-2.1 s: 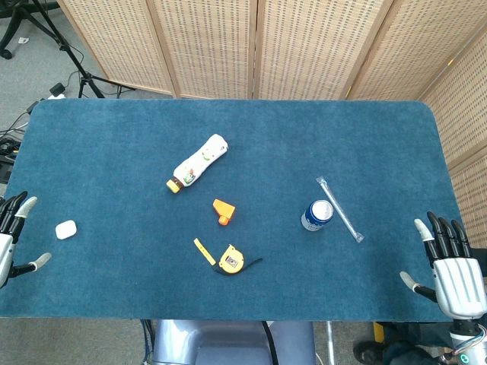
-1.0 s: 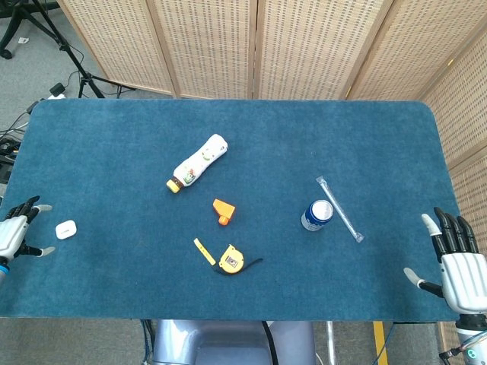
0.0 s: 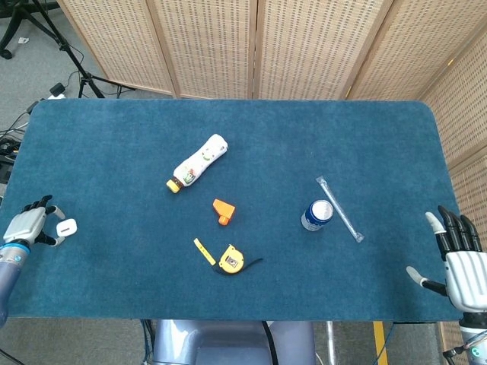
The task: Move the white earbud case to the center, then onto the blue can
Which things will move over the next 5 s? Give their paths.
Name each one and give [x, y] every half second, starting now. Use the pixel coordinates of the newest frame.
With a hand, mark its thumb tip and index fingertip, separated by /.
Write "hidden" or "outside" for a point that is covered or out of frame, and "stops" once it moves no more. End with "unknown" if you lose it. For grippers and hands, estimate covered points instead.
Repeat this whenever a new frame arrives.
white earbud case: [67, 228] [74, 223] [107, 217] [180, 231] [244, 235] [245, 222] stops
left robot hand: [64, 237]/[64, 218] [71, 233]/[72, 215] [103, 227]/[105, 207] [173, 240]/[181, 221] [237, 243]/[245, 224] [244, 238]/[258, 193] [165, 215]/[168, 158] [78, 223]/[60, 163] [67, 226]/[47, 165] [65, 225]/[45, 164] [63, 223]/[44, 163]
right robot hand: [407, 268]/[427, 213] [410, 266]/[431, 212] [412, 266]/[434, 211] [416, 265]/[439, 210] [421, 262]/[447, 206] [421, 260]/[447, 205] [408, 259]/[428, 203] [361, 253]/[359, 196] [288, 245]/[267, 191] [257, 233]/[238, 187] [254, 234]/[241, 196]

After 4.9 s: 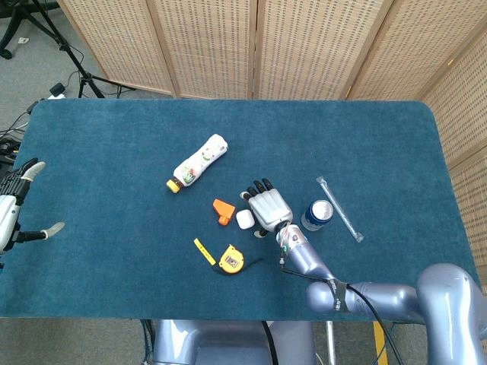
white earbud case: [245, 219] [245, 219] [245, 219] [247, 219] [266, 203] [322, 187] [349, 195] [330, 207] [321, 207] stops
left robot hand: [64, 224]/[44, 163] [62, 223]/[41, 162] [60, 221]/[40, 161] [62, 221]/[41, 161] [65, 224]/[47, 164] [74, 229]/[60, 170] [80, 232]/[68, 173] stops
right robot hand: [255, 233]/[241, 195] [251, 235]/[240, 199] [246, 236]/[237, 204] [245, 231]/[240, 208] [263, 217]/[259, 191] [315, 201]/[316, 173] [342, 209]/[344, 182] [325, 220]/[325, 195] [317, 220]/[316, 195] stops

